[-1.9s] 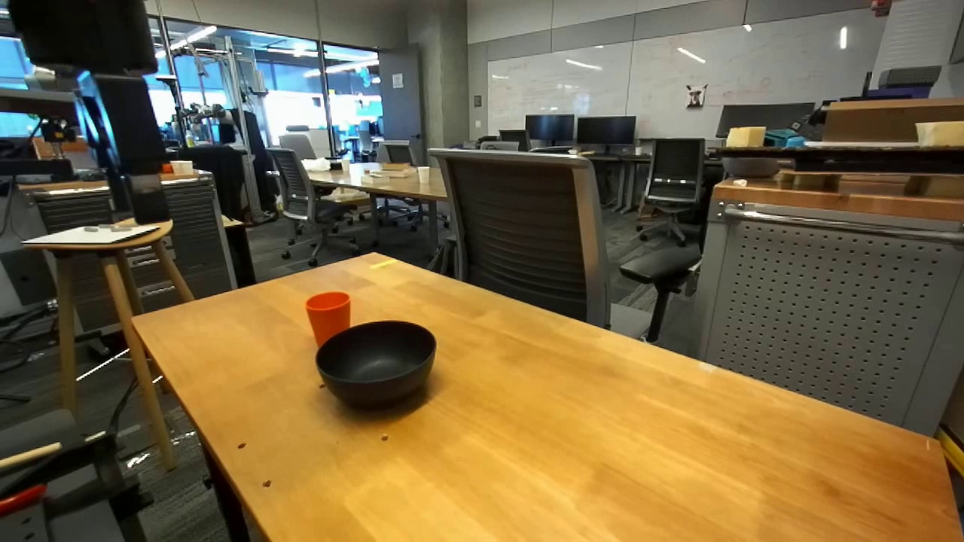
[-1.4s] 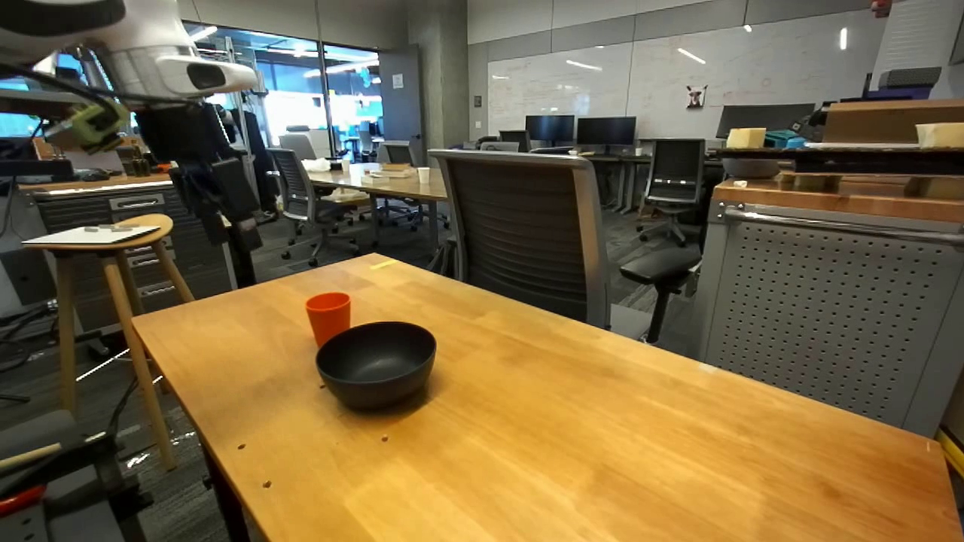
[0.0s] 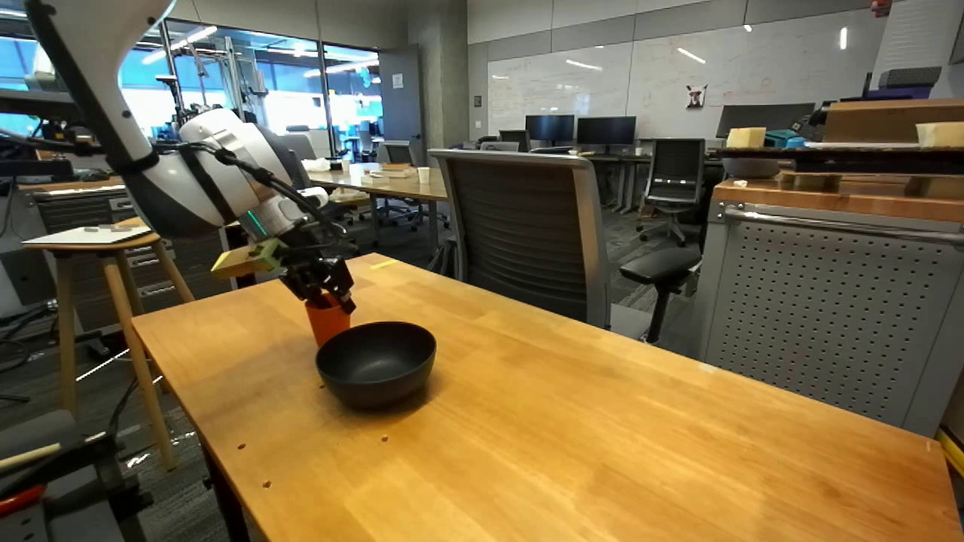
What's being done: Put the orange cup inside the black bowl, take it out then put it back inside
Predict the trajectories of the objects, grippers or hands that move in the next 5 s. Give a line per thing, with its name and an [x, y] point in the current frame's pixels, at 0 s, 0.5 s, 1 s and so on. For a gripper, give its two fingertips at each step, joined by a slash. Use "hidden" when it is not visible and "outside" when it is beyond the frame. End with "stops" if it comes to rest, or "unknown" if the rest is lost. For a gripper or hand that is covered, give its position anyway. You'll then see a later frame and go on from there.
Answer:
orange cup: [328, 319] [331, 313] [344, 296] [361, 297] [358, 337] [361, 355] [363, 355] [357, 350] [335, 322] [295, 299] [253, 307]
black bowl: [377, 364] [377, 364] [377, 364] [377, 364] [376, 365] [375, 366] [375, 366] [372, 364] [357, 355] [346, 347] [345, 346]
gripper: [351, 310]/[329, 313] [349, 317]/[345, 318] [359, 285]/[357, 285] [382, 307]/[381, 307] [363, 355]/[363, 354] [366, 378]/[362, 361] [387, 358]/[374, 331] [370, 370]/[365, 358] [342, 334]/[340, 332] [313, 274]/[311, 274] [263, 318]/[260, 317]

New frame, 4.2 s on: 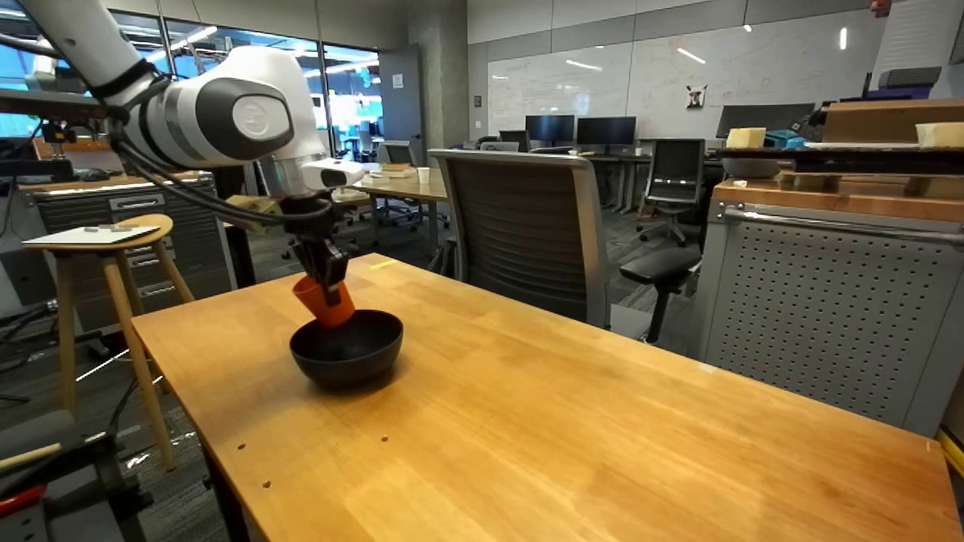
orange cup: [324, 300] [275, 298] [245, 321] [242, 330] [243, 330] [243, 330] [243, 330] [256, 318] [270, 307] [287, 294] [348, 277]
gripper: [335, 304]/[333, 304] [293, 277]/[291, 277] [256, 334]/[253, 334] [265, 332]/[245, 328] [274, 301]/[235, 295] [273, 285]/[233, 280] [278, 303]/[235, 300] [270, 330]/[238, 327] [264, 330]/[257, 330] [304, 291]/[302, 291] [360, 268]/[358, 268]

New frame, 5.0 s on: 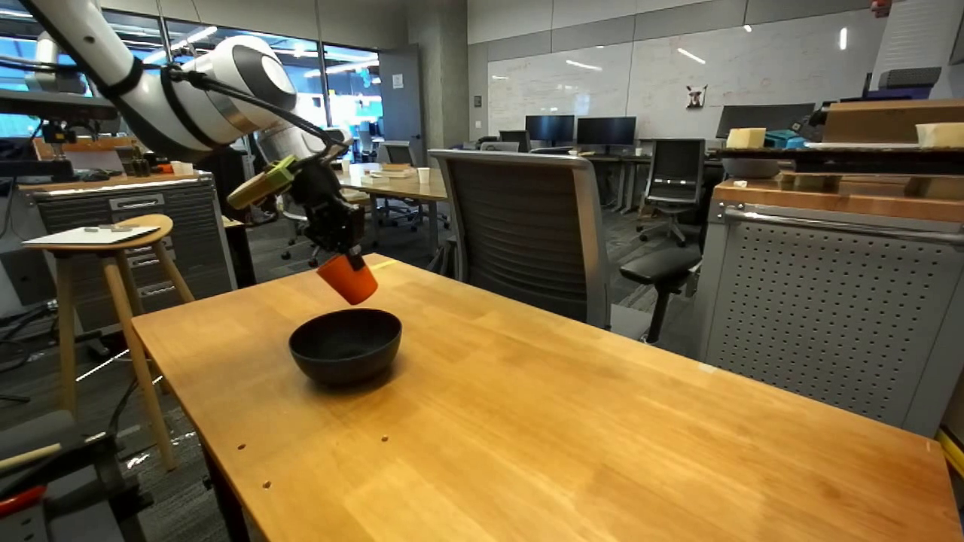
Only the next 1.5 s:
orange cup: [348, 277] [338, 322] [327, 337] [327, 339]
gripper: [360, 268]/[358, 268] [352, 313]/[351, 314] [336, 337]/[331, 335] [363, 305]/[339, 301]

